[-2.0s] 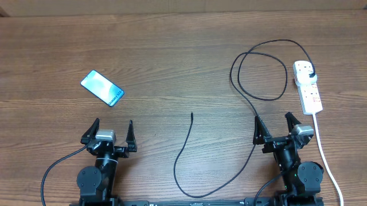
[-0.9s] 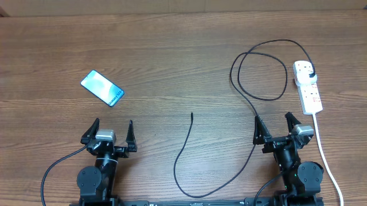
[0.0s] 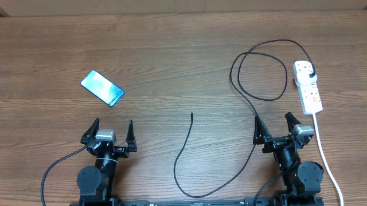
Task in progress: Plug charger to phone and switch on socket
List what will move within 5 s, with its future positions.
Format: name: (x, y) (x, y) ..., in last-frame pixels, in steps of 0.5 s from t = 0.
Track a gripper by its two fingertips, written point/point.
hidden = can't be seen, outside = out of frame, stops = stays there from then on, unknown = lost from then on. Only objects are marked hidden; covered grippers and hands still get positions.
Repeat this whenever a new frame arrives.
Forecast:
robot's left gripper: (100, 119)/(131, 122) (100, 119)/(131, 122) (101, 124)/(131, 125) (92, 113)/(124, 112) (88, 96)/(121, 91) (101, 89)/(121, 85) (99, 97)/(127, 84) (93, 93)/(119, 77) (97, 96)/(119, 80) (99, 93)/(119, 76) (101, 96)/(120, 79)

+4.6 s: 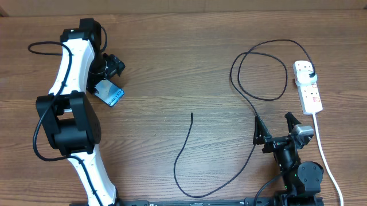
robot's left gripper: (99, 92)/(119, 75) (101, 97)/(121, 81) (95, 99)/(113, 82) (92, 97)/(111, 80) (94, 96)/(112, 79) (95, 99)/(113, 81) stops

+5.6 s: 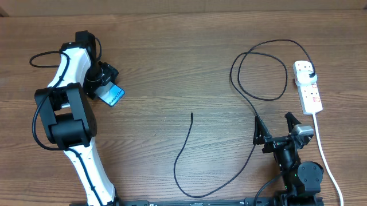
blue-screen smartphone: (103, 88) (103, 88) (103, 88) (103, 88) (103, 88) (101, 85) (107, 84) (120, 84) (142, 84) (154, 80) (155, 81)
robot's left gripper: (98, 97)/(113, 81) (98, 96)/(112, 82) (99, 95)/(112, 82) (99, 95)/(112, 82) (99, 96)/(112, 83) (97, 96)/(110, 83) (93, 86)/(107, 70) (117, 91)/(128, 73) (144, 89)/(150, 68) (153, 87)/(157, 64) (153, 88)/(157, 64)

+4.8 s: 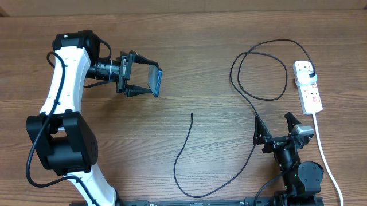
blue-screen smartphone: (155, 81) (155, 81) (155, 81) (155, 81) (155, 81) (155, 81) (154, 81) (154, 80) (154, 80) (154, 80) (147, 85)
robot's left gripper: (153, 88)/(157, 64) (153, 88)/(157, 64) (153, 88)/(157, 65) (153, 88)/(157, 65) (153, 88)/(157, 65) (153, 88)/(157, 65) (153, 89)/(157, 66) (152, 87)/(157, 64) (152, 86)/(157, 64) (151, 86)/(156, 64) (142, 88)/(150, 69)

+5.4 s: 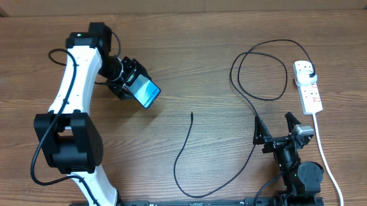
blue-screen smartphone: (141, 89) (147, 93) (148, 93) (148, 93) (152, 93) (162, 93) (173, 94) (185, 96) (197, 99) (203, 100) (207, 101)
robot's left gripper: (137, 96)/(150, 79) (142, 98)/(157, 83) (141, 99)/(156, 84) (141, 99)/(155, 84) (141, 99)/(155, 84) (146, 100)/(158, 83) (168, 102)/(178, 84) (184, 102)/(193, 84) (195, 106)/(205, 88) (200, 107)/(211, 89) (202, 108)/(213, 90)
robot's right gripper: (258, 117)/(286, 114) (258, 117)/(286, 113) (253, 119)/(279, 113) (253, 111)/(280, 103) (231, 92)/(249, 87) (224, 87)/(234, 95) (212, 94)/(222, 104) (199, 99)/(213, 107) (200, 99)/(214, 107) (204, 100)/(213, 105) (208, 102)/(213, 105)

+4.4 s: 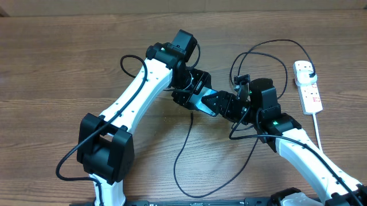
blue-screen smartphone: (202, 100) (207, 101) (206, 101) (208, 101) (208, 101) (209, 100) (210, 100) (216, 87) (221, 74) (222, 64) (224, 54)
robot's left gripper: (199, 107)/(210, 89) (202, 108)/(213, 90) (202, 108)/(213, 89) (202, 108)/(213, 89) (203, 107)/(214, 89) (202, 108)/(215, 88) (191, 106)/(208, 83) (170, 79)/(182, 53) (171, 58)/(180, 32) (198, 53)/(208, 26) (207, 57)/(219, 31)
robot's right gripper: (203, 100)/(213, 106) (207, 102)/(212, 105) (208, 102)/(213, 105) (209, 103)/(212, 104) (210, 103)/(211, 103) (211, 103)/(211, 103) (212, 104)/(212, 104) (224, 95)/(224, 95) (225, 71)/(225, 71) (229, 61)/(229, 61) (229, 60)/(229, 60)

